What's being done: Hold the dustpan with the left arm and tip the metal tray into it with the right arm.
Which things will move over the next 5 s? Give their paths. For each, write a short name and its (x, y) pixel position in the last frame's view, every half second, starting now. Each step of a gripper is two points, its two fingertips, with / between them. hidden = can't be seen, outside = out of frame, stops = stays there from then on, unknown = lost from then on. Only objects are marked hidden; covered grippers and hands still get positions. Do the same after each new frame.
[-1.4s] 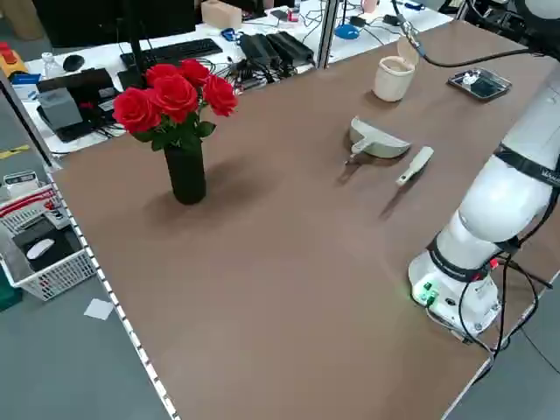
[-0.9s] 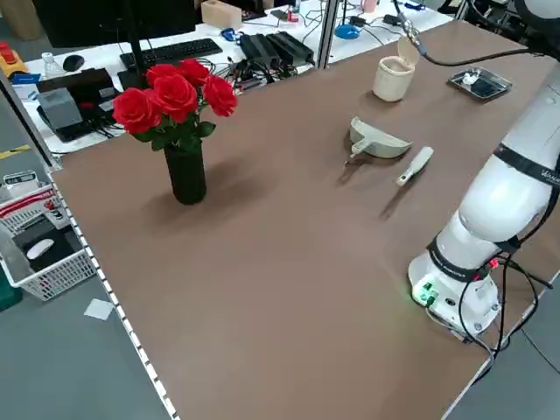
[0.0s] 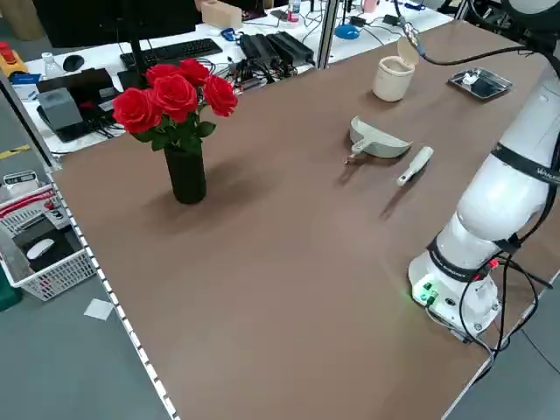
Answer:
robot's left gripper: (347, 9)/(314, 8) (362, 39)/(331, 36) (363, 74)/(337, 66) (370, 105)/(346, 96) (374, 129)/(350, 119) (370, 140)/(348, 129) (370, 148)/(348, 138) (369, 154)/(347, 144) (366, 155)/(350, 148) (361, 155)/(353, 151) (360, 154)/(352, 150)
robot's right gripper: outside outside outside outside outside outside (507, 17)/(497, 19) (500, 45)/(491, 47) (500, 63)/(491, 67) (498, 71)/(490, 75) (493, 76)/(489, 78)

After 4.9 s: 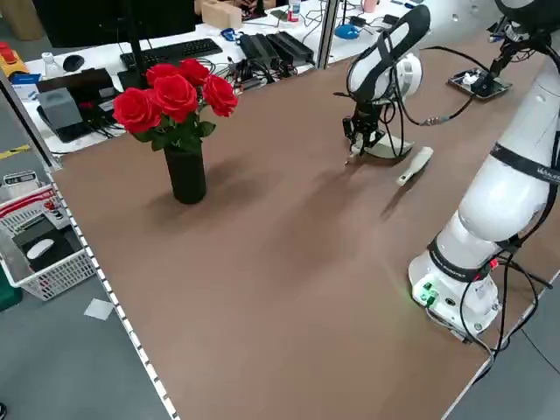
pale green dustpan: (379, 143) (386, 137) (394, 132) (404, 127) (423, 123) (434, 121) stops
metal tray: (479, 84) (478, 83) (477, 83) (475, 81) (470, 74) (467, 73) (466, 79) (465, 83) (463, 86) stops
robot's left gripper: (361, 154)/(352, 150) (358, 151)/(349, 147) (365, 144)/(357, 140) (387, 135)/(379, 131) (410, 132)/(402, 129) (425, 130)/(416, 127) stops
robot's right gripper: (493, 76)/(489, 78) (491, 77)/(490, 77) (491, 77)/(490, 78) (487, 72)/(487, 72) (485, 61)/(484, 61) (481, 46)/(480, 46) (486, 43)/(486, 43) (497, 42)/(496, 42) (507, 30)/(506, 31) (503, 37)/(502, 38) (503, 38)/(502, 39)

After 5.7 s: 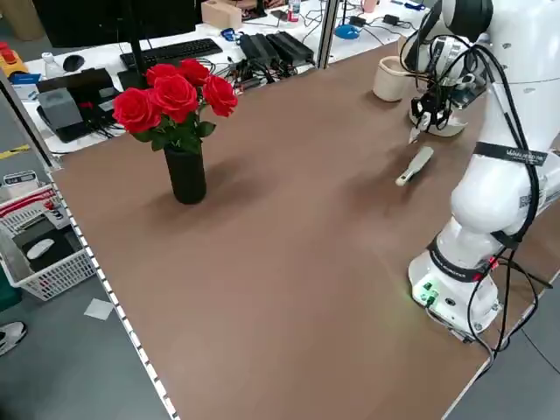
pale green dustpan: (437, 123) (435, 121) (434, 118) (433, 112) (430, 96) (417, 67) (398, 35) (391, 32) (388, 37) stops
metal tray: (460, 90) (460, 90) (460, 82) (463, 65) hidden hidden (493, 66) (491, 72) (488, 80) (486, 87) (485, 88)
robot's left gripper: (426, 131)/(418, 128) (426, 130)/(417, 127) (424, 130)/(416, 127) (424, 121)/(416, 117) (426, 101)/(417, 97) (408, 68)/(399, 64) (391, 32)/(381, 27) (388, 32)/(380, 26) (389, 39)/(381, 33) (388, 36)/(380, 29) (387, 35)/(380, 28)
robot's right gripper: (502, 31)/(501, 32) (499, 30)/(497, 31) (498, 21)/(497, 22) outside outside (518, 4)/(518, 4) (512, 38)/(511, 38) (507, 57)/(506, 57) (503, 72)/(502, 72) (501, 74)/(501, 74) (499, 76)/(499, 76)

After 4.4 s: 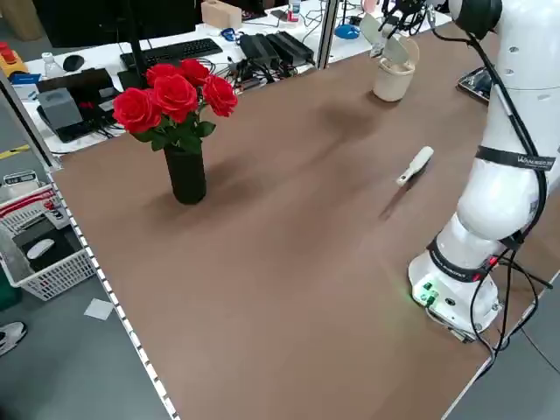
pale green dustpan: (385, 40) (386, 39) (386, 38) (387, 35) (388, 31) (389, 30) (390, 31) (394, 38) (394, 37) (391, 31) (388, 25)
robot's left gripper: (388, 37)/(381, 30) (387, 35)/(379, 28) (391, 32)/(384, 24) (394, 22)/(388, 14) (397, 24)/(391, 16) (400, 22)/(395, 13) (400, 23)/(395, 15) (404, 30)/(398, 22) (403, 28)/(397, 20) (397, 25)/(391, 17) (399, 18)/(394, 9)
robot's right gripper: (502, 74)/(502, 74) (499, 76)/(499, 76) (500, 76)/(499, 76) (499, 62)/(496, 61) (507, 41)/(503, 38) (522, 5)/(515, 3) outside outside outside outside outside

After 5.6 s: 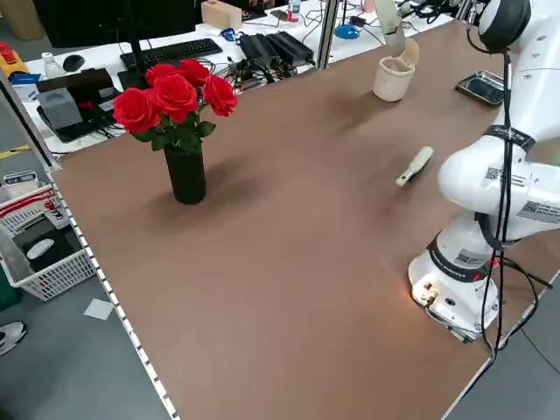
pale green dustpan: (391, 24) (391, 26) (395, 25) (396, 19) (386, 33) (378, 51) (378, 81) (377, 111) (378, 127) (379, 133) (379, 138)
robot's left gripper: (401, 19)/(398, 9) (402, 20)/(399, 11) (407, 19)/(403, 10) (407, 14)/(400, 5) (386, 14)/(378, 7) (369, 43)/(360, 37) (359, 76)/(352, 71) (355, 108)/(348, 104) (353, 131)/(346, 126) (354, 136)/(347, 131) (357, 140)/(350, 135)

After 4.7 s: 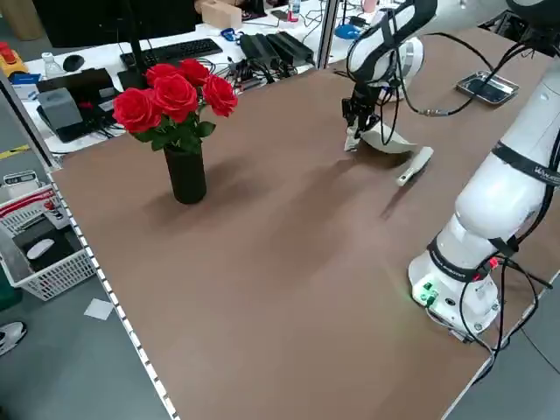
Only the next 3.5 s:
robot's left gripper: (356, 138)/(349, 133) (356, 142)/(349, 137) (360, 145)/(347, 137) (363, 124)/(340, 112) (347, 89)/(319, 87) (343, 14)/(317, 18) outside outside

